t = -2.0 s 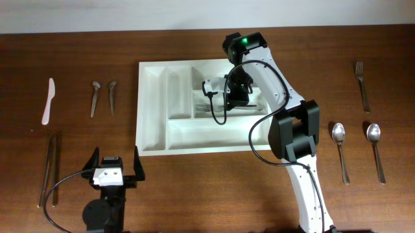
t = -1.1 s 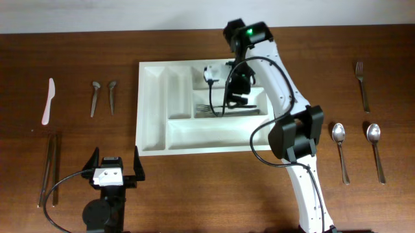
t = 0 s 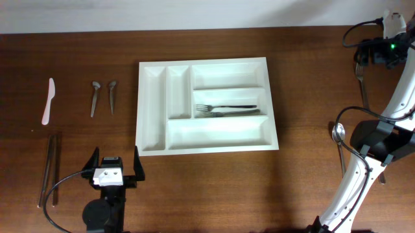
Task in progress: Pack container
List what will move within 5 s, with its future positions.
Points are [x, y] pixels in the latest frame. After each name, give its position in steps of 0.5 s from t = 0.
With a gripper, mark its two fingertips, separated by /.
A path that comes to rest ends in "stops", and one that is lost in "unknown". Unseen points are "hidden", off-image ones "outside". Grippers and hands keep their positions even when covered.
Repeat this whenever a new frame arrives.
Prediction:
robot's right gripper: [355, 57]/[385, 55] [346, 71]/[374, 69] [348, 73]/[376, 71] [361, 76]/[390, 77] [356, 80]/[384, 81] [352, 86]/[379, 87] [349, 88]/[375, 89] [348, 87]/[374, 88] [349, 86]/[374, 87] [355, 86]/[367, 86] [358, 86]/[364, 86]

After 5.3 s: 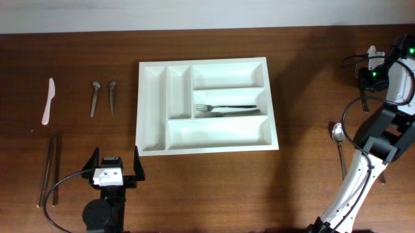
metal fork: [362, 87] [361, 86] [359, 84] [339, 68] [302, 63] [278, 65] [256, 68] [234, 71] [233, 71] [235, 69] [238, 67]
robot's right gripper: [359, 86]/[363, 86] [360, 87]/[362, 87] [359, 86]/[360, 86] [336, 65]/[336, 65] [294, 58]/[295, 58] [250, 66]/[250, 65] [228, 73]/[228, 73] [229, 73]/[229, 72] [232, 71]/[233, 71] stops

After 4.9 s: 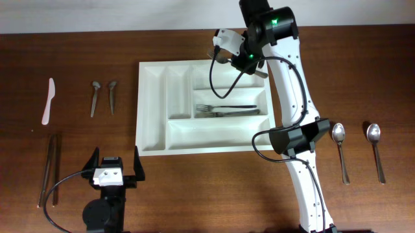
metal fork: [237, 65] [238, 74] [240, 84] [240, 92] [237, 97] [235, 103] [231, 106] [231, 109] stops
robot's right gripper: [235, 66]/[235, 65] [238, 78]/[238, 78] [241, 86]/[242, 86] [238, 94]/[238, 94] [235, 98]/[235, 97] [234, 105]/[234, 104] [230, 109]/[230, 107] [232, 109]/[232, 106] [232, 108]/[232, 85] [257, 55]/[281, 30] [325, 66]/[363, 56]

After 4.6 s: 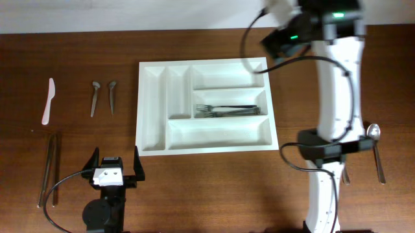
robot's right gripper: [274, 47]/[304, 25] [328, 79]/[365, 71] [314, 102]/[344, 96] [311, 106]/[340, 100] [320, 114]/[351, 109] [338, 129]/[365, 130] [337, 135]/[364, 136] [339, 137]/[371, 137] [335, 139]/[366, 138] [322, 147]/[352, 144] [326, 146]/[357, 143]

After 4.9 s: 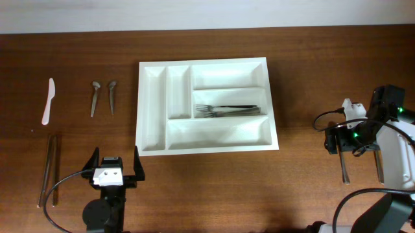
robot's right gripper: [326, 146]/[357, 143] [325, 146]/[356, 143] [323, 150]/[352, 147] [330, 148]/[360, 148] [331, 145]/[361, 144] [330, 145]/[360, 144] [331, 143]/[361, 142] [328, 148]/[358, 148] [332, 157]/[361, 158] stops

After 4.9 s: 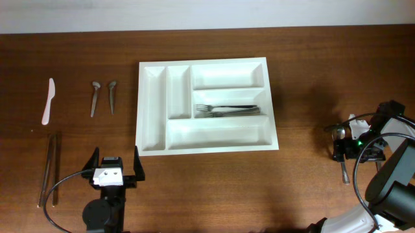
large metal spoon: [341, 152] [341, 152] [342, 152] [342, 152] [343, 152] [343, 151] [345, 151] [340, 146] [315, 123] [290, 101] [276, 87]
robot's right gripper: [334, 159]/[361, 159] [333, 156]/[357, 154] [338, 154]/[350, 153] [340, 153]/[347, 153] [340, 151]/[343, 150] [341, 149]/[343, 149] [342, 147]/[343, 147] [343, 146]/[343, 146] [342, 119]/[342, 119] [296, 79]/[296, 79] [254, 82]/[254, 82]

